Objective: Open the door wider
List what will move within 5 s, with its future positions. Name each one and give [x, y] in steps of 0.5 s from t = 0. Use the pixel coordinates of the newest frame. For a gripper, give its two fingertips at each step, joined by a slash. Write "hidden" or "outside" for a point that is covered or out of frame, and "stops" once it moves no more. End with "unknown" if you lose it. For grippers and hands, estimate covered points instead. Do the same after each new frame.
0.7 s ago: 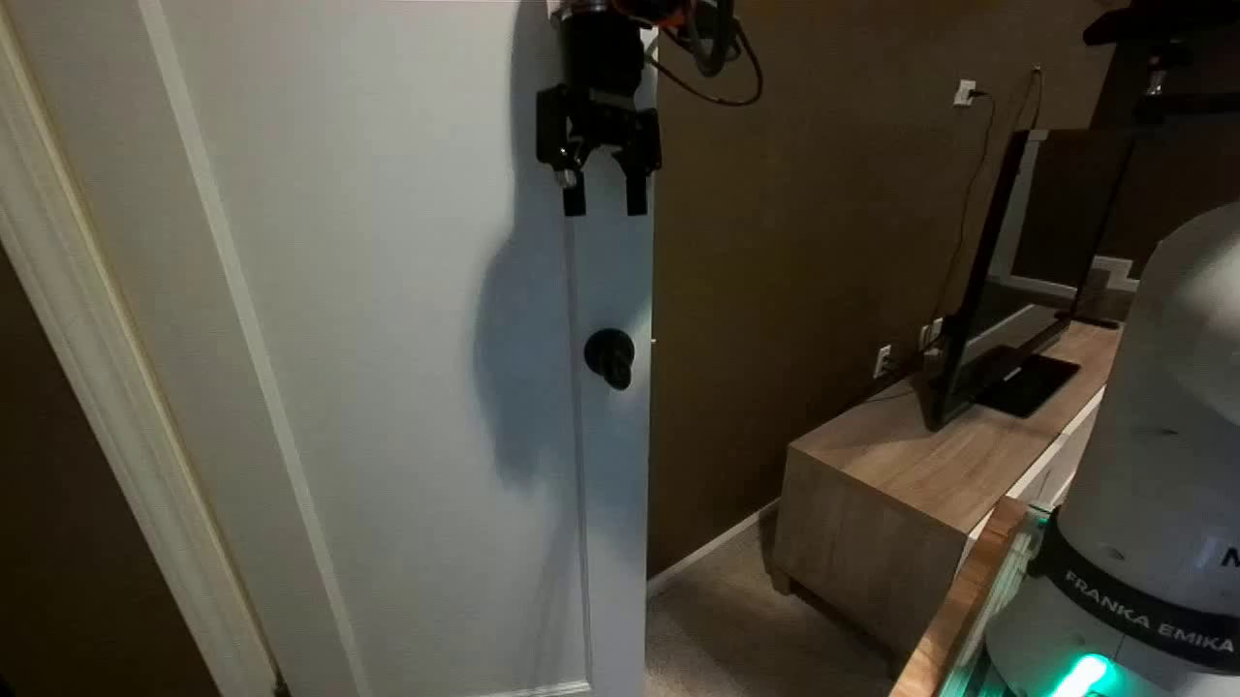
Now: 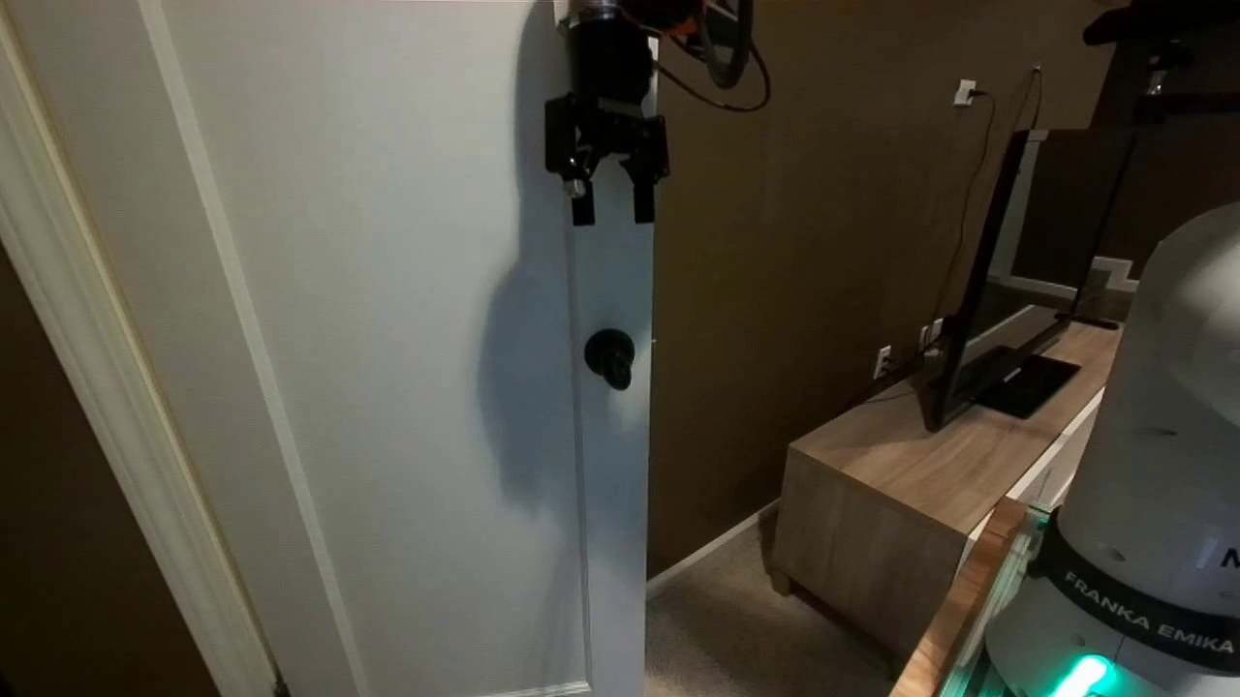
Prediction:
gripper: [645, 222]/[589, 226] [716, 245]/[667, 242] [753, 212]/[719, 195] [748, 214]/[713, 198] [752, 217]/[714, 181] [692, 192]/[657, 142] [654, 195]/[620, 144] [648, 205]/[615, 149] [628, 212]/[598, 149] [602, 226]/[570, 157] [557, 231]/[521, 158]

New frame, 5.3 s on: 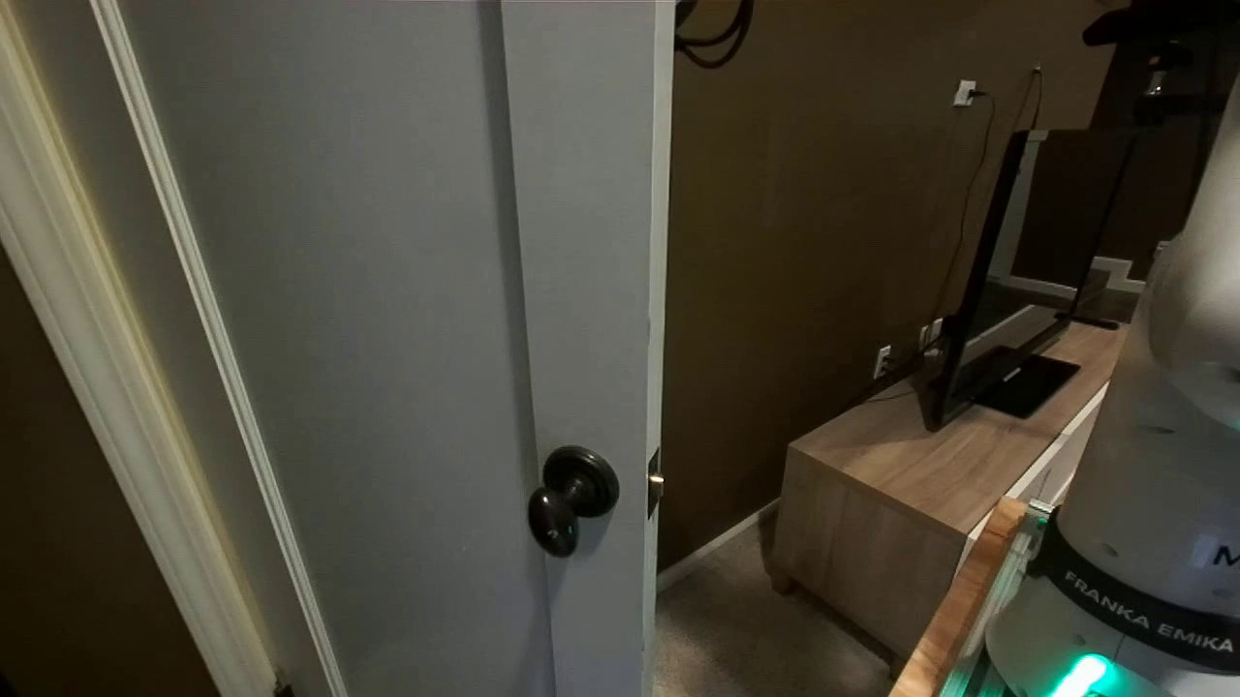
white door with dark knob: [399, 345] [394, 346] [393, 347] [378, 348] [347, 348] [282, 348] [251, 348] stops
gripper: [524, 235]/[485, 157] [507, 238]/[466, 160] [508, 254]/[466, 170] [509, 284]/[470, 185] [426, 313]/[389, 189] [351, 308]/[319, 170] [332, 309]/[299, 175] [396, 296]/[342, 198] [497, 289]/[426, 211] [616, 193]/[547, 132] [641, 170]/[573, 110]

